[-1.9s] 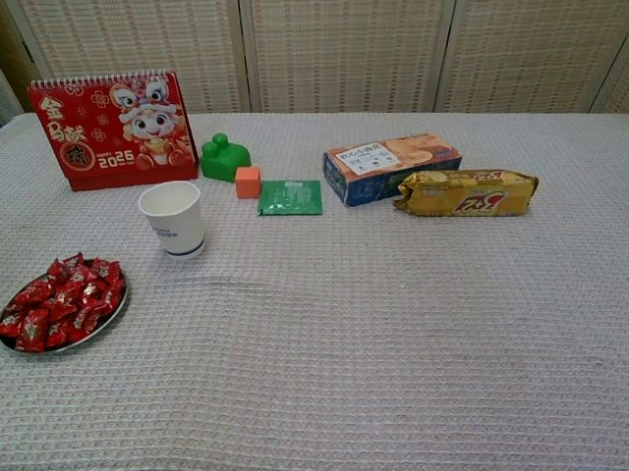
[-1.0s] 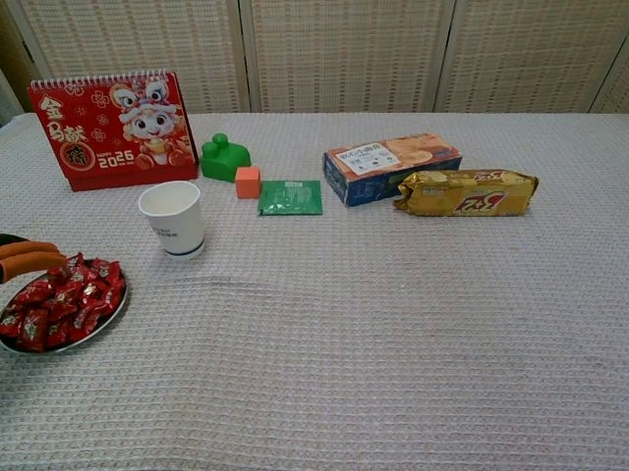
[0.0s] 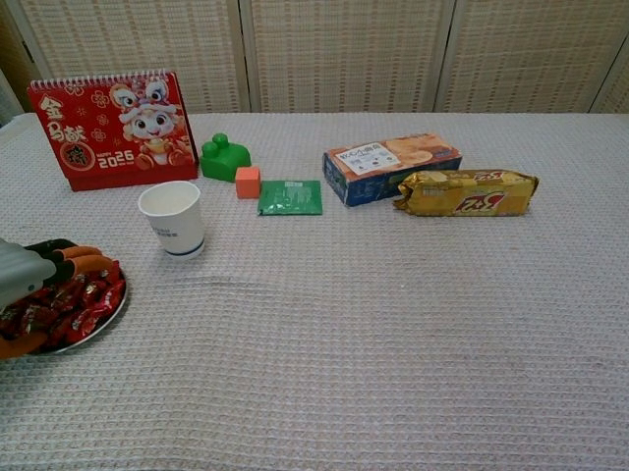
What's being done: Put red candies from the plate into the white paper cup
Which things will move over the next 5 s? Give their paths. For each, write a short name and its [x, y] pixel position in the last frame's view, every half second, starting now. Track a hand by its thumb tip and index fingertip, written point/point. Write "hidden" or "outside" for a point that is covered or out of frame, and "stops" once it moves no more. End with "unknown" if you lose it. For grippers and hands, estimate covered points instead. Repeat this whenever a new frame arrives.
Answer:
red wrapped candy: [92, 293] [92, 302] [88, 309] [85, 313] [83, 313] [85, 309] [96, 294] [123, 239] [167, 196] [185, 194] [181, 202]
red wrapped candy: [68, 293] [64, 300] [56, 305] [49, 303] [47, 299] [50, 292] [59, 273] [84, 216] [128, 171] [152, 169] [149, 179]
red wrapped candy: [82, 326] [75, 333] [70, 336] [71, 336] [75, 334] [79, 331] stops
red wrapped candy: [111, 297] [110, 302] [106, 308] [104, 308] [105, 304] [105, 300] stops
five-fingered robot hand: [46, 337]/[112, 265] [48, 337]/[108, 282] [52, 334]/[93, 299] [58, 328]/[79, 310] [64, 320]/[72, 312] [70, 311]/[74, 306] [79, 292]/[84, 286] [105, 237]/[108, 231] [151, 193]/[154, 187] [172, 190]/[175, 184] [170, 198]/[172, 193]

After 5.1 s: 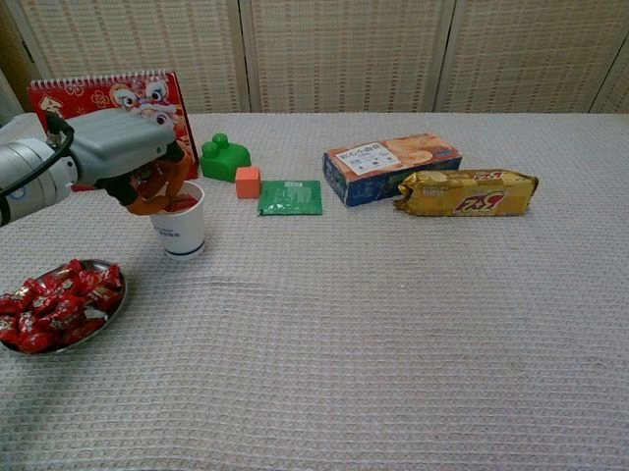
red wrapped candy: [83, 331] [83, 331] [83, 331] [83, 331] [87, 328] [88, 328] [91, 347] stops
red wrapped candy: [104, 297] [104, 297] [104, 297] [104, 297] [103, 299] [92, 304] [78, 327] [75, 326] [92, 288] [152, 215] [188, 258]
red wrapped candy: [67, 312] [67, 312] [67, 312] [67, 312] [68, 308] [64, 314] [49, 324] [45, 319] [64, 282] [126, 192] [167, 181]
red wrapped candy: [88, 281] [88, 281] [88, 281] [88, 281] [84, 287] [72, 296] [60, 307] [58, 300] [72, 263] [133, 174] [173, 163]
five-fingered robot hand: [169, 200]/[171, 194] [178, 197]/[190, 191] [196, 191]/[224, 167] [64, 297]/[127, 229] [35, 338]/[100, 271] [49, 341]/[98, 297] [56, 341]/[80, 318] [60, 332]/[74, 312] [77, 295]/[89, 275] [139, 207]/[147, 187] [179, 192]/[184, 177]

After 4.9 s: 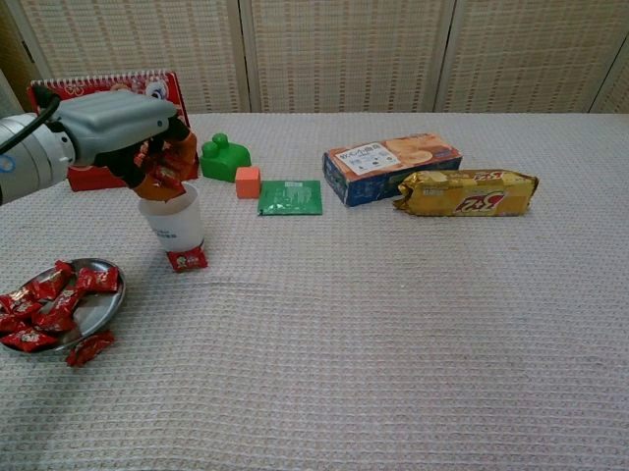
red wrapped candy: [167, 179] [165, 189] [212, 267] [186, 325] [176, 335] [176, 335] [182, 336] [191, 332] [202, 326] [204, 335] [199, 343]
red wrapped candy: [173, 161] [175, 173] [200, 192] [242, 206] [251, 208] stops
five-fingered robot hand: [180, 190]/[185, 175] [177, 199]/[182, 185] [182, 193]/[194, 184] [174, 192]/[189, 183] [173, 198]/[206, 161] [160, 262]/[208, 219] [137, 339]/[191, 295] [131, 373]/[186, 328] [154, 357]/[203, 312] [179, 350]/[207, 323] [183, 346]/[195, 334]

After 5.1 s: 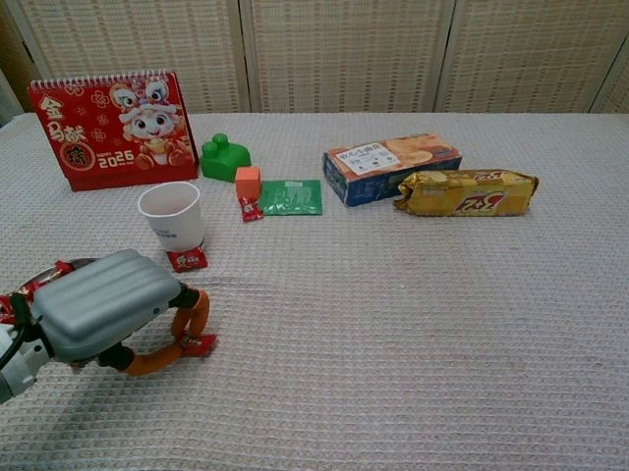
red wrapped candy: [198, 344] [194, 348] [184, 339] [177, 225] [174, 185] hidden hidden hidden hidden hidden hidden
five-fingered robot hand: [183, 346]/[194, 336] [180, 354]/[192, 342] [172, 341]/[179, 333] [167, 232]/[171, 221] [166, 190]/[169, 181] [169, 197]/[161, 188] [214, 185]/[241, 135] [253, 207]/[284, 164] [267, 216]/[292, 186] [265, 219]/[284, 194] [256, 218]/[269, 199]

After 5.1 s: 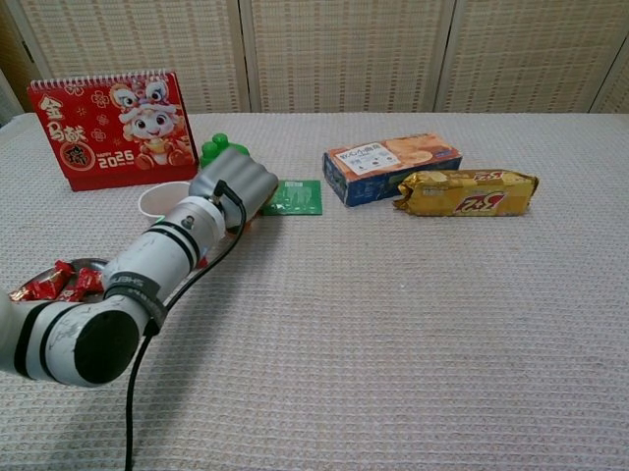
white paper cup: [174, 220] [173, 220] [172, 220] [172, 220] [172, 220] [172, 220] [172, 220] [172, 220] [170, 217] [165, 210] [159, 205]
red wrapped candy: hidden hidden hidden [214, 184] [157, 176] [165, 192] hidden hidden hidden hidden hidden
five-fingered robot hand: [254, 218]/[265, 200] [247, 214]/[251, 204] [253, 207]/[256, 198] [223, 189]/[224, 181] [168, 184]/[169, 175] [176, 201]/[187, 182] [174, 206]/[205, 163] [167, 214]/[210, 150] [163, 229]/[203, 175] [159, 215]/[188, 174] [153, 214]/[184, 174]

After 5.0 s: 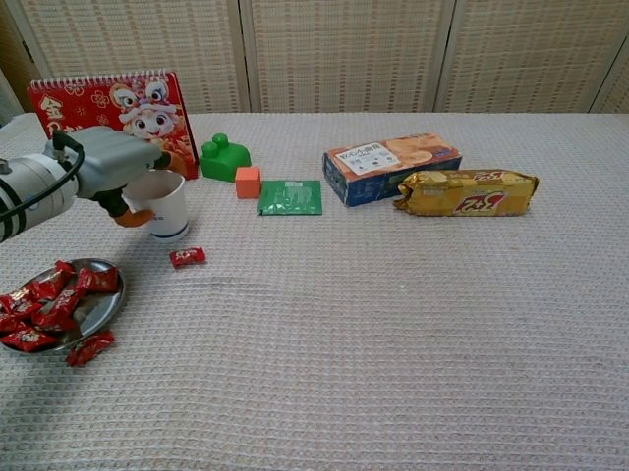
red wrapped candy: [187, 257] [187, 257] [187, 257] [187, 257] [187, 257] [183, 258] [170, 249] [161, 194] [175, 161] [178, 189] [178, 189]
five-fingered robot hand: [153, 214]/[184, 174] [162, 219]/[202, 171] [172, 250]/[211, 211] [183, 277]/[215, 243] [194, 271]/[217, 244] [193, 268]/[207, 249] [183, 255]/[188, 245] [178, 199]/[182, 188] [190, 163]/[196, 148] [180, 180]/[205, 138] [125, 217]/[160, 169]

